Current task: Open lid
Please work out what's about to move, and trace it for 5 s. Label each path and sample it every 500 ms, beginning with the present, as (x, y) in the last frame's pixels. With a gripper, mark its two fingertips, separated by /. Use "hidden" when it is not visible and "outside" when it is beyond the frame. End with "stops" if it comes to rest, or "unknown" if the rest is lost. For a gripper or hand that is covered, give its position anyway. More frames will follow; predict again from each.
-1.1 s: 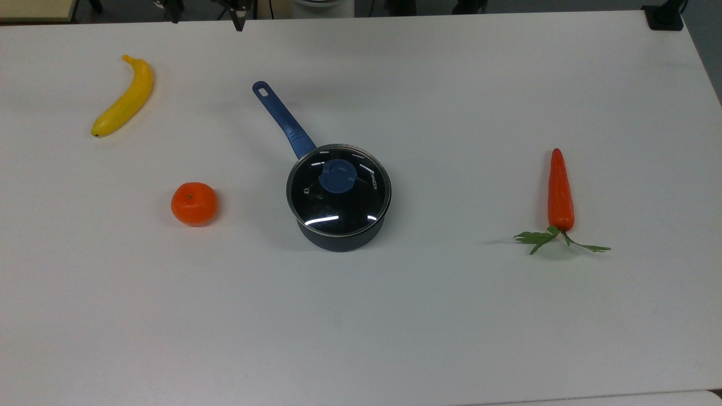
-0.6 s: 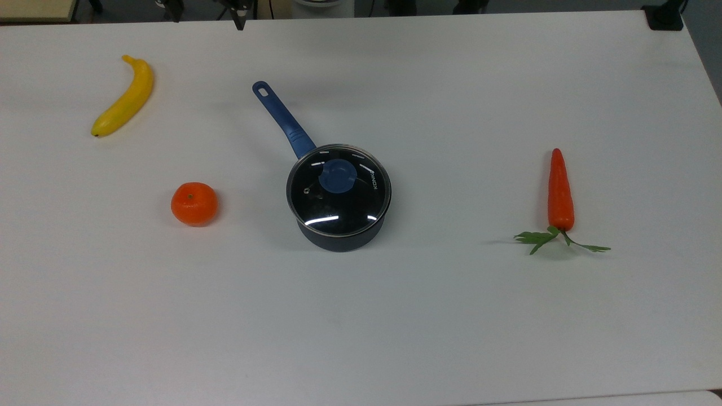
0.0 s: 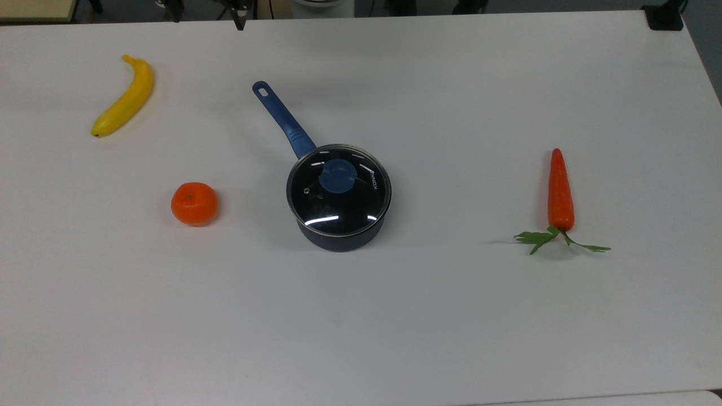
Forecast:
glass lid with blue knob: (338, 189) (338, 189) (338, 189) (338, 189) (338, 189) (338, 189) (339, 189) (340, 190) (338, 189) (308, 165) (247, 122)
gripper: (181, 18)/(239, 26) (186, 21)/(243, 30) (225, 76)/(276, 96) (265, 126)/(316, 145) (288, 149)/(339, 167) (301, 166)/(351, 183) (312, 169)/(364, 183) (326, 176)/(361, 184) (326, 175)/(359, 182) (291, 146)/(324, 155) (224, 104)/(257, 113)

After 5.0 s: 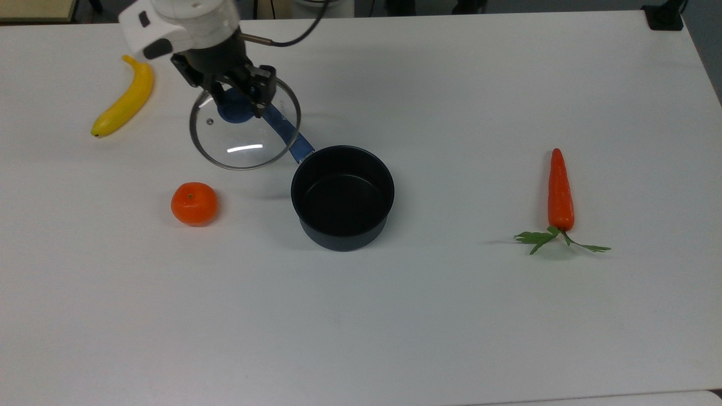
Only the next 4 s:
glass lid with blue knob: (245, 121) (189, 104) (186, 116) (190, 131) (196, 130) (201, 134) stops
gripper: (222, 103)/(255, 112) (160, 83)/(193, 91) (165, 102)/(195, 110) (173, 115)/(201, 124) (178, 116)/(206, 124) (184, 120)/(211, 128) (185, 121)/(213, 129) (180, 119)/(216, 129) (156, 96)/(203, 110)

